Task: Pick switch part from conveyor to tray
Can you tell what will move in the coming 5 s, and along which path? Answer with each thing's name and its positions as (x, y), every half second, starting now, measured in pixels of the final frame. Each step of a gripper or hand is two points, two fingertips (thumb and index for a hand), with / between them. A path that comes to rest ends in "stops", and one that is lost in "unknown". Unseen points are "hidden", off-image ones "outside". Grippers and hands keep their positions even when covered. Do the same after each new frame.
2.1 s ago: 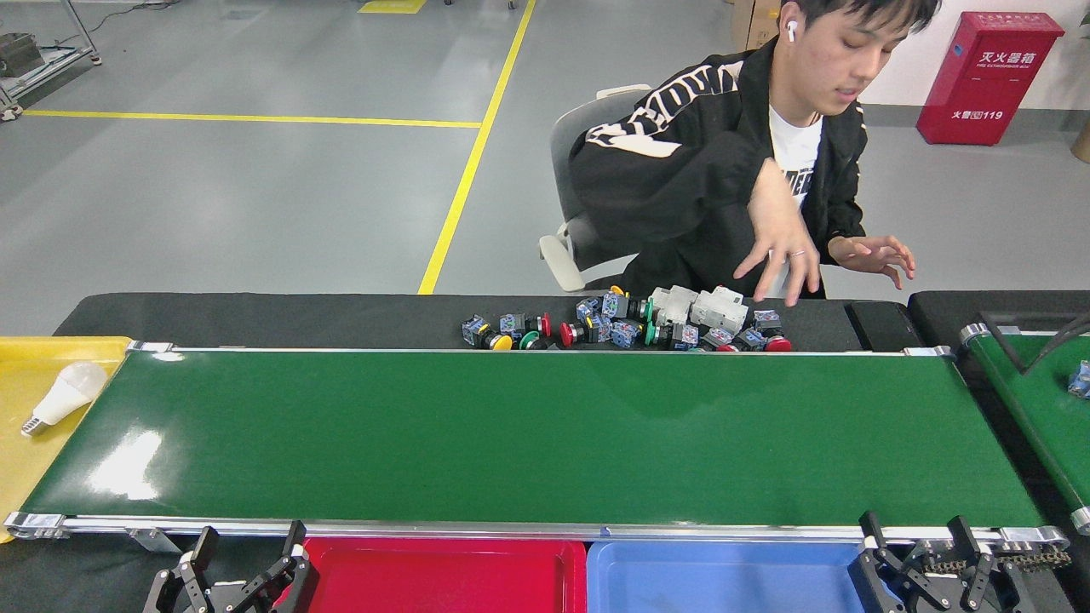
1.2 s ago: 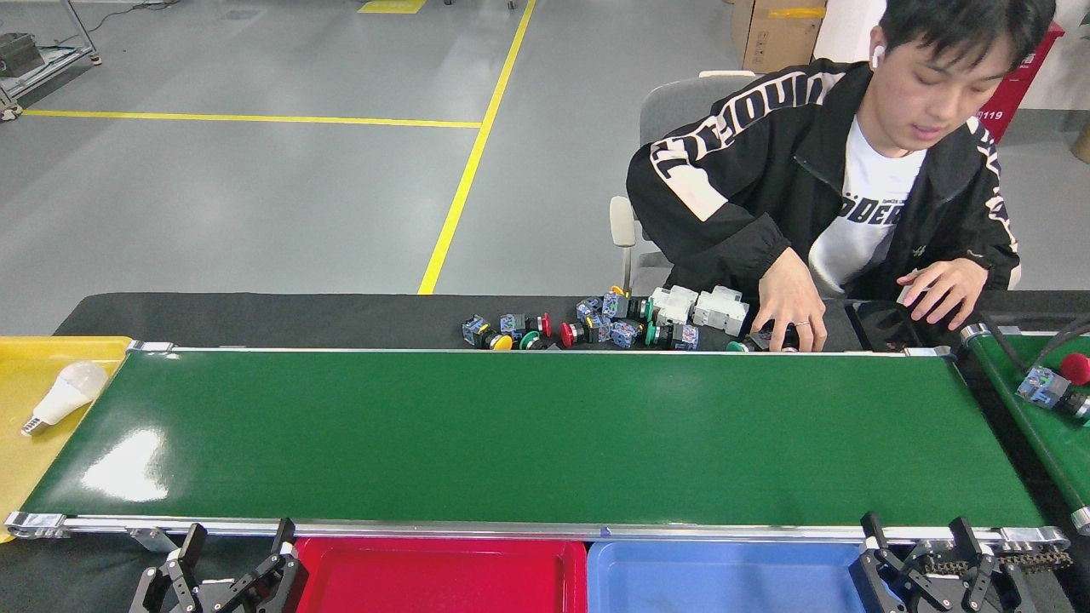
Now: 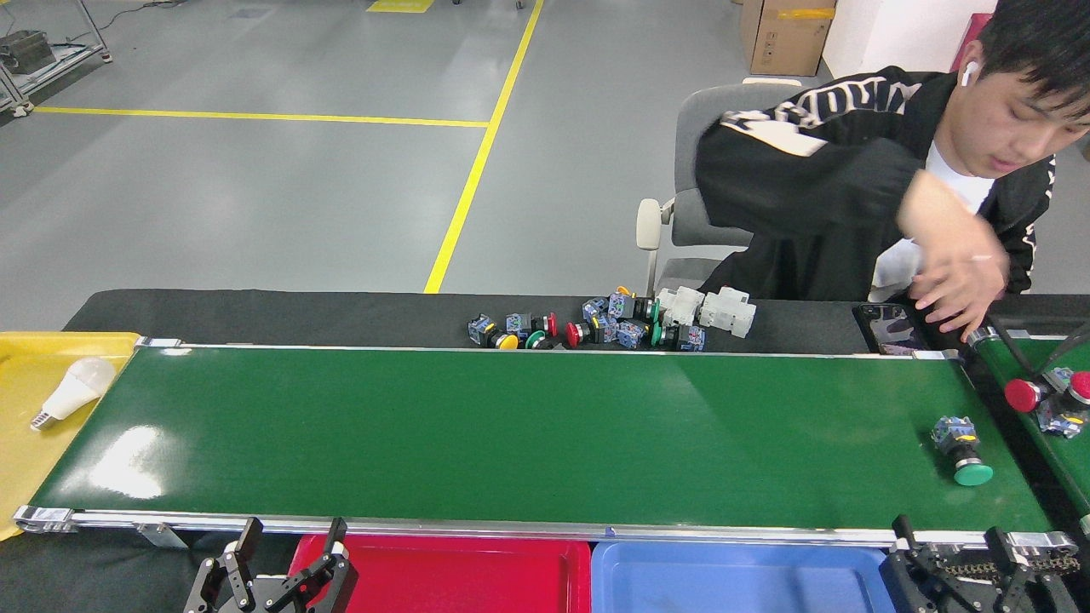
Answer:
green push button: (961, 450) (927, 455) (882, 444) (781, 461) (589, 567) hidden hidden hidden hidden hidden hidden
red push button: (1039, 392) (970, 438) (933, 437) (891, 435) (855, 434) (813, 433) (772, 430) (734, 428) (704, 417) (689, 394) (642, 428)
red push button: (1066, 405) (1033, 395) (963, 414) (921, 412) (886, 410) (844, 409) (803, 406) (767, 405) (741, 403) (734, 397) (712, 401)
green push button: hidden hidden (1082, 409) (1056, 450) (977, 428) (910, 423) (869, 420) (832, 419) (800, 419) (768, 421) (734, 421)
red push button: hidden hidden hidden (1073, 392) (1067, 410) (1038, 443) (974, 435) (936, 433) (903, 436) (869, 435) (830, 434)
red push button: hidden hidden hidden hidden hidden (1063, 405) (1030, 414) (987, 426) (958, 440) (925, 441) (886, 438)
white circuit breaker: (727, 312) (728, 311) (766, 305) hidden hidden hidden (1076, 407) (1048, 421) (999, 435) (972, 439) (932, 437)
yellow push button: (605, 305) (611, 305) (611, 305) (611, 305) (611, 305) (609, 305) (605, 305) (731, 305) (1066, 310) hidden (1063, 409)
green push button: (634, 308) (640, 308) (642, 308) (642, 308) (642, 309) (638, 310) (628, 306) (745, 302) (1073, 306) hidden hidden
red push button: (625, 332) (630, 332) (632, 332) (632, 332) (632, 332) (630, 333) (623, 331) (608, 331) (587, 342) stops
white light bulb: (75, 390) (84, 386) (87, 385) (87, 385) (87, 385) (84, 386) (78, 388) (81, 387) (90, 382) stops
hand on the left: (913, 293)/(928, 317) (699, 326)/(720, 343) (741, 318)/(775, 322) outside (900, 268)/(914, 274) (701, 296)/(653, 314) (653, 319)/(614, 328) (748, 315)/(742, 320) (1035, 311)/(1082, 321) (907, 321)/(931, 328) (603, 314)/(549, 322)
hand on the right: (920, 289)/(913, 310) (906, 281)/(897, 300) (903, 286)/(897, 303) (903, 288)/(898, 304) (905, 279)/(900, 308) (915, 297)/(926, 331) (912, 294)/(922, 325) (917, 291)/(927, 320) (932, 290)/(941, 318) (941, 298)/(952, 327) (938, 305)/(956, 336)
robot's left gripper: (265, 523)/(342, 524) (267, 517)/(344, 518) (268, 516)/(345, 518) (266, 516)/(343, 517) (262, 516)/(339, 517) (253, 515)/(331, 517) (248, 521)/(327, 523) (247, 515)/(326, 517) (252, 504)/(331, 507) stops
robot's right gripper: (998, 531)/(911, 518) (970, 475)/(896, 462) (890, 455)/(878, 454) (764, 451)/(748, 456) (590, 558)/outside (784, 445)/(721, 456) (903, 530)/(831, 525) (775, 445)/(705, 443) (729, 421)/(675, 418) (698, 410)/(670, 410) (666, 421)/(636, 424)

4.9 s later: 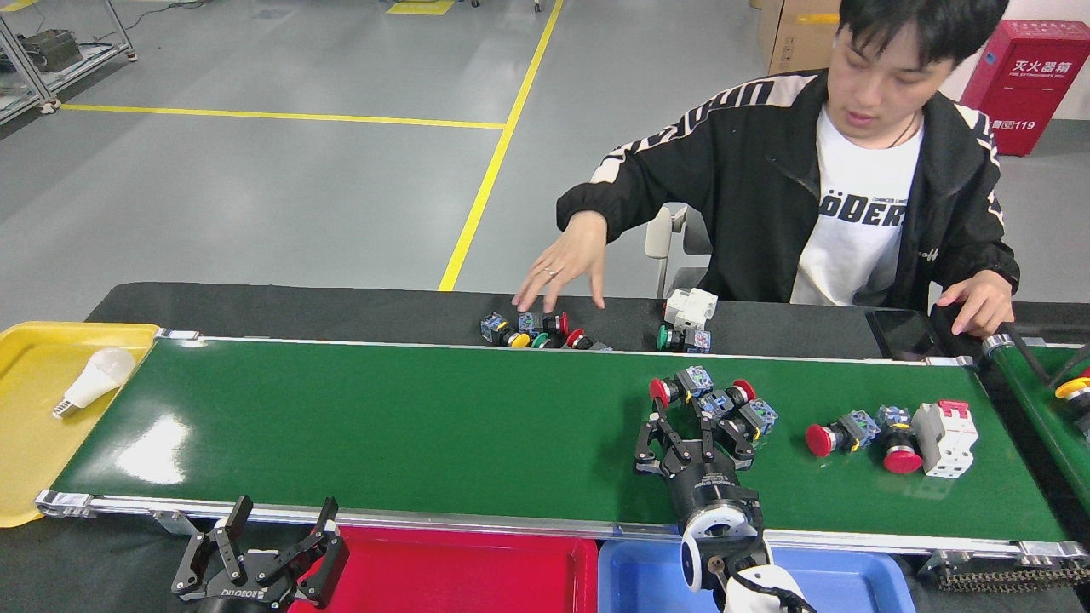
red push button: (681, 388) (550, 524) (477, 591) (463, 596) stops
red push button: (726, 402) (680, 400) (645, 398) (587, 397) (553, 395) (525, 390) (511, 381) (504, 370) (482, 366) (457, 366) (425, 366)
green push button: (746, 421) (707, 422) (670, 421) (611, 419) (577, 417) (539, 414) (511, 409) (490, 404) (434, 453) (394, 562) (423, 572)
red push button: (841, 434) (803, 433) (766, 431) (706, 426) (671, 422) (631, 421) (589, 421) (558, 422) (525, 423) (498, 424) (463, 424)
red push button: (898, 439) (859, 436) (820, 436) (761, 427) (724, 426) (677, 404) (635, 400) (600, 400) (565, 402) (539, 404) (506, 403)
white circuit breaker: (944, 438) (903, 434) (866, 434) (804, 424) (766, 422) (726, 421) (716, 446) (796, 526) (823, 574) (824, 586) (825, 586)
yellow push button: (1078, 402) (1026, 426) (949, 442) (885, 429) (848, 427) (806, 426) (761, 424) (723, 424) (688, 425) (660, 427) (627, 427)
green push button: hidden (1070, 405) (1050, 420) (952, 424) (915, 422) (873, 421) (827, 419) (790, 419) (756, 420) (730, 424) (697, 424)
red push button: hidden (1076, 381) (1076, 400) (1042, 402) (954, 430) (910, 429) (863, 426) (825, 425) (791, 426) (764, 431) (731, 431)
green push button: (543, 341) (545, 339) (612, 341) (643, 286) (967, 260) (1028, 432) (936, 477) (894, 473) (857, 475) (829, 482) (792, 482)
red push button: (543, 324) (551, 325) (605, 327) (640, 288) (963, 260) (1058, 398) (1015, 401) (976, 435) (942, 453) (917, 463) (882, 463)
yellow push button: (506, 332) (520, 337) (541, 342) (521, 342) (521, 342) (520, 342) (543, 339) (631, 322) (853, 303) hidden (1039, 408)
red push button: (589, 342) (591, 341) (633, 344) (617, 318) (617, 315) (615, 315) (610, 315) hidden (954, 293) (1056, 389) (1044, 382)
white circuit breaker: (690, 308) (687, 308) (690, 308) (669, 305) (669, 305) (666, 305) (663, 305) (699, 308) (903, 289) hidden (1078, 367)
green push button: (685, 339) (681, 339) (683, 339) (666, 334) (666, 334) (664, 334) (661, 332) (696, 328) (916, 301) hidden hidden
white light bulb: (95, 380) (92, 381) (94, 381) (65, 395) (65, 395) (65, 395) (58, 400) (54, 403) (53, 404) (65, 395) (65, 395)
hand on the left: (601, 306)/(547, 312) (608, 332)/(555, 346) (648, 334)/(628, 351) (612, 303)/(650, 293) (915, 287)/(964, 270) (806, 231)/(848, 249) (593, 313)/(541, 345) (647, 314)/(612, 333) (811, 312)/(826, 328) (1002, 362)/(1024, 390) (863, 292)/(894, 289)
hand on the right: (940, 303)/(955, 332) (934, 311)/(959, 345) (933, 312)/(960, 346) (906, 295)/(928, 325) (913, 293)/(925, 322) (906, 290)/(928, 322) (788, 239)/(749, 226) (717, 282)/(714, 301) (878, 277)/(906, 311) outside (911, 236)/(898, 261)
robot's left gripper: (253, 501)/(332, 504) (252, 503)/(331, 506) (294, 494)/(369, 505) (483, 445)/(543, 492) (499, 417)/(554, 455) (498, 389)/(552, 423) (491, 379)/(536, 406) (506, 393)/(514, 398) (438, 406)/(446, 411) (372, 523)/(425, 584) (213, 528)/(288, 544)
robot's right gripper: (691, 401)/(663, 402) (580, 542)/(522, 595) (688, 461)/(619, 478) (845, 504)/(767, 503) (790, 462)/(717, 457) (731, 429)/(715, 429) (718, 449)/(713, 450) (806, 554)/(800, 560) (865, 551)/(809, 583) (926, 488)/(859, 486) (849, 487)/(783, 493)

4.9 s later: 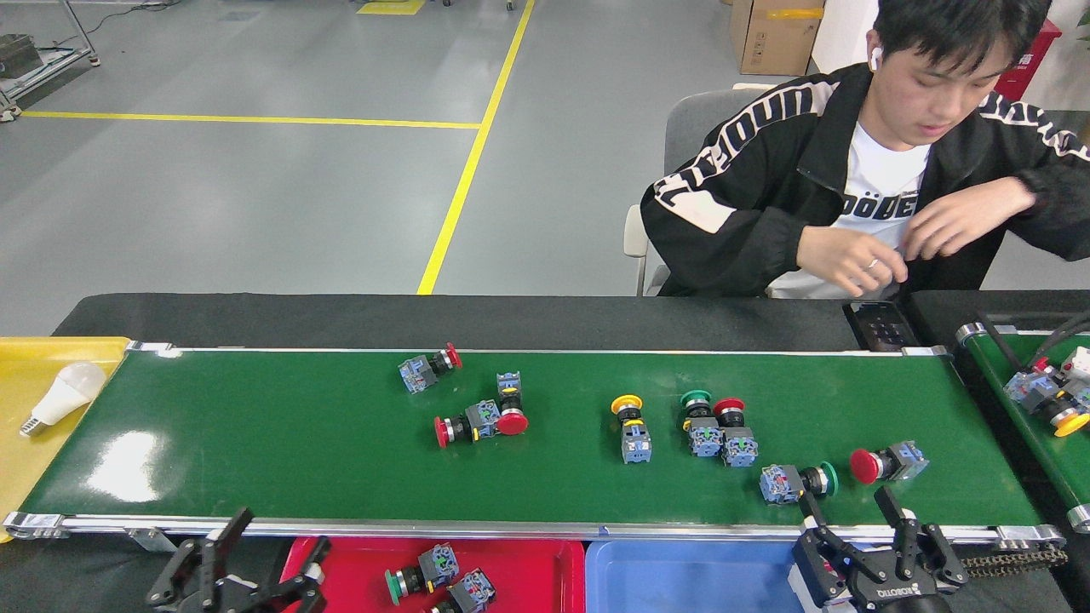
red push button: (429, 366) (398, 366) (370, 364) (340, 363) (308, 363) (277, 361) (247, 360) (208, 363) (184, 356) (159, 354) (113, 368)
red push button: (468, 424) (432, 422) (401, 419) (370, 410) (359, 412) (378, 490) (404, 572) (414, 605) stops
red push button: (511, 404) (476, 402) (445, 400) (417, 387) (397, 379) (372, 375) (340, 375) (299, 376) (275, 373) (246, 370) (212, 370)
yellow push button: (632, 427) (595, 427) (563, 426) (528, 424) (490, 424) (456, 423) (421, 423) (378, 424) (348, 419) (316, 416) (294, 417)
green push button: (702, 424) (665, 424) (633, 422) (596, 419) (558, 419) (524, 419) (489, 419) (446, 419) (418, 417) (385, 414) (348, 412)
red push button: (736, 431) (699, 432) (665, 431) (628, 429) (591, 428) (556, 427) (520, 427) (477, 427) (447, 426) (414, 423) (376, 421)
green push button: (797, 482) (758, 482) (708, 475) (674, 465) (566, 531) (513, 587) (509, 608) stops
red push button: (887, 463) (851, 463) (815, 465) (776, 461) (735, 460) (699, 461) (662, 461) (617, 460) (584, 458) (545, 455) (505, 453)
yellow push button: (1053, 405) (955, 427) (922, 431) (885, 429) (847, 428) (812, 429) (777, 430) (734, 427) (703, 427) (672, 426) (612, 466)
red push button: (1042, 378) (1051, 404) (999, 435) (955, 412) (917, 414) (883, 416) (850, 417) (807, 416) (776, 415) (739, 411) (701, 410)
white circuit breaker: (1080, 366) (1069, 375) (1063, 395) (1052, 402) (988, 415) (947, 423) (917, 425) (872, 422) (839, 422) (799, 419) (759, 419)
green push button: hidden (1085, 426) (1075, 434) (1040, 451) (1013, 482) (983, 497) (946, 498) (899, 496) (863, 497) (820, 493) (778, 492)
white light bulb: (65, 395) (67, 393) (78, 388) (82, 387) (82, 387) (85, 386) (85, 386) (79, 388) (86, 385) (88, 383) (77, 380)
hand on the left: (858, 293)/(892, 281) (892, 290)/(904, 337) (891, 306)/(888, 341) (881, 296)/(884, 322) (884, 297)/(886, 324) (889, 300)/(890, 327) (885, 302)/(886, 327) (867, 303)/(872, 324) (893, 300)/(895, 325) (887, 292)/(892, 321) (901, 293)/(906, 322)
hand on the right: (920, 230)/(906, 257) (857, 273)/(845, 283) (865, 281)/(853, 289) (869, 278)/(857, 286) (869, 278)/(857, 286) (872, 279)/(860, 288) (872, 280)/(860, 289) (869, 278)/(857, 288) (878, 279)/(866, 288) stops
robot's left gripper: (234, 521)/(307, 543) (173, 536)/(254, 537) (346, 442)/(414, 456) (338, 401)/(401, 410) (366, 402)/(372, 403) (384, 479)/(393, 483) (346, 537)/(408, 581) (168, 560)/(250, 559) (264, 483)/(338, 486) (282, 410)/(339, 410) (298, 406)/(303, 406)
robot's right gripper: (868, 492)/(800, 497) (823, 488)/(751, 487) (742, 467)/(673, 473) (698, 460)/(651, 465) (624, 491)/(577, 515) (566, 527)/(501, 572) (839, 485)/(759, 483) (832, 491)/(753, 490) (731, 433)/(661, 429) (670, 422)/(669, 422) (614, 464)/(609, 465)

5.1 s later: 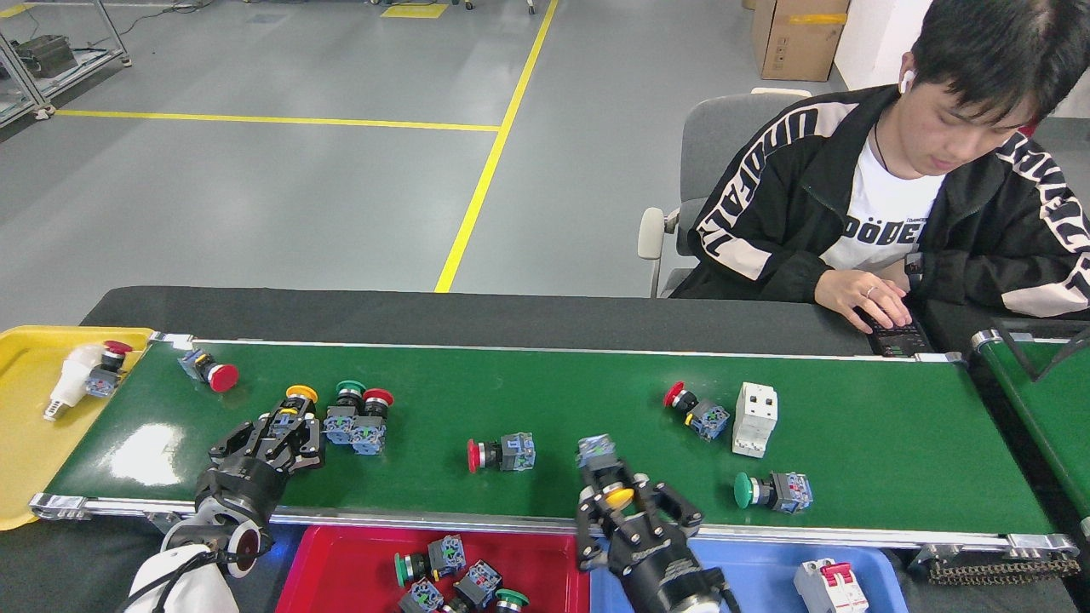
red push button: (107, 370) (98, 373) (88, 379) (84, 377) (86, 373) (87, 373) (87, 373) (91, 370) (88, 371) (79, 377) (71, 380)
red push button: (208, 370) (176, 365) (143, 369) (106, 375) (103, 384) (104, 385) (104, 385) (105, 382) (98, 385) (96, 387) (88, 392)
yellow push button: (291, 417) (351, 509) (371, 576) (376, 581) (378, 579) (378, 579) (378, 579) (381, 579) (372, 582) (366, 584) (363, 588)
green push button: (344, 412) (307, 410) (271, 413) (237, 411) (205, 407) (172, 407) (139, 405) (109, 402) (68, 413) (20, 435) (13, 441)
red push button: (371, 421) (336, 419) (298, 422) (266, 421) (234, 418) (198, 416) (166, 414) (135, 411) (93, 419) (47, 450) (39, 455)
red push button: (501, 453) (462, 453) (423, 455) (387, 453) (352, 449) (338, 412) (324, 404) (349, 516) (416, 587) (543, 608) (541, 608)
yellow push button: (605, 472) (520, 564) (530, 571) (534, 572) (535, 569) (535, 569) (535, 569) (538, 569) (533, 567) stops
red push button: (697, 410) (660, 410) (624, 410) (588, 407) (553, 405) (516, 404) (483, 404) (449, 402) (411, 402) (370, 404) (328, 405)
white circuit breaker: (754, 419) (716, 419) (678, 417) (641, 417) (604, 416) (564, 412) (530, 412) (495, 411) (455, 410) (411, 411) (369, 411)
green push button: (773, 492) (733, 492) (692, 491) (653, 490) (616, 483) (618, 473) (601, 483) (548, 580) hidden hidden hidden
white light bulb: (75, 380) (3, 419) hidden hidden (2, 429) (2, 429) (2, 429) (3, 425) (3, 424) hidden hidden
hand on the left: (903, 293)/(908, 322) (876, 278)/(884, 317) (886, 282)/(896, 312) (896, 288)/(905, 319) (889, 292)/(891, 326) (887, 290)/(892, 322) (905, 295)/(914, 325) (881, 286)/(888, 318) (859, 281)/(870, 310) (828, 271)/(844, 293) (800, 261)/(816, 278)
hand on the right: (882, 274)/(870, 284) (884, 281)/(875, 296) (885, 273)/(875, 287) (887, 272)/(877, 285) (884, 277)/(874, 289) (884, 278)/(874, 289) (885, 273)/(875, 285) (886, 278)/(877, 295) (856, 272)/(844, 286) (787, 249)/(766, 254) outside
robot's left gripper: (297, 407)/(302, 407) (342, 491)/(379, 508) (290, 518)/(360, 543) (207, 551)/(286, 552) (268, 454)/(338, 457) (294, 413)/(357, 414) (328, 407)/(334, 407) (353, 513)/(362, 517) (287, 537)/(354, 568) (177, 561)/(256, 555) (265, 440)/(337, 440)
robot's right gripper: (595, 478)/(581, 483) (570, 507)/(502, 540) (838, 473)/(759, 467) (744, 472)/(672, 479) (636, 470)/(567, 485) (611, 463)/(587, 468) (579, 461)/(575, 462) (563, 536)/(496, 576) (706, 439)/(634, 442) (938, 482)/(860, 473) (938, 495)/(860, 488)

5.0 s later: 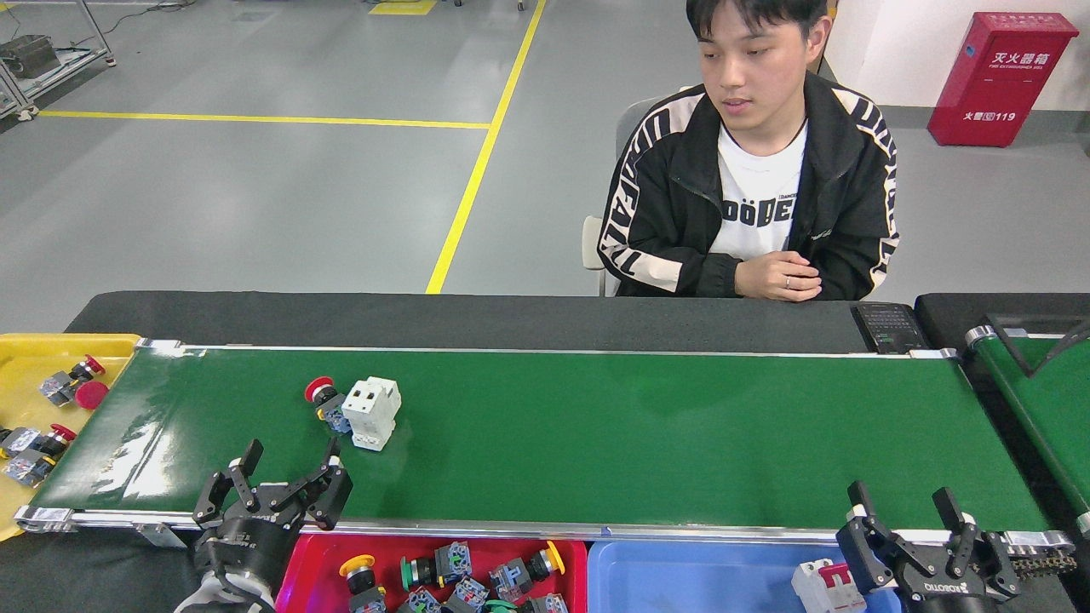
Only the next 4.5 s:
red push button: (72, 380) (61, 386) (53, 391) (48, 393) (48, 393) (48, 393) (48, 393) (48, 393) (40, 402) hidden
red push button: (89, 392) (80, 398) (71, 403) stops
red push button: (39, 455) (30, 461) (23, 467) (21, 470) (20, 470) (20, 470) (20, 470) (20, 470) (15, 471) (10, 469)
red push button: (330, 405) (290, 407) (245, 410) (210, 412) (172, 412) (136, 414) (102, 415) (72, 414) (52, 435) (31, 463)
white circuit breaker: (371, 412) (335, 400) (294, 401) (302, 399) (509, 491) (706, 592) hidden hidden hidden hidden
hand on the left: (804, 261)/(819, 278) (738, 279)/(752, 293) (715, 287)/(730, 295) (703, 288)/(719, 295) (702, 289)/(717, 295) (699, 288)/(714, 295) (681, 280)/(698, 293) (298, 302)/(246, 306) (115, 398)/(60, 394) (56, 452)/(9, 447)
robot's left gripper: (264, 442)/(336, 442) (282, 410)/(350, 410) (283, 400)/(315, 400) (304, 395)/(309, 395) (464, 469)/(472, 474) (682, 568)/outside (504, 471)/(564, 526) (262, 520)/(335, 541) (277, 539)/(354, 545) (317, 528)/(393, 532)
robot's right gripper: (939, 495)/(861, 488) (918, 497)/(841, 492) (896, 497)/(821, 495) (889, 497)/(814, 495) (888, 497)/(814, 495) (913, 498)/(837, 493) (913, 498)/(837, 493) (921, 506)/(842, 503) (937, 518)/(854, 510) (955, 517)/(870, 508)

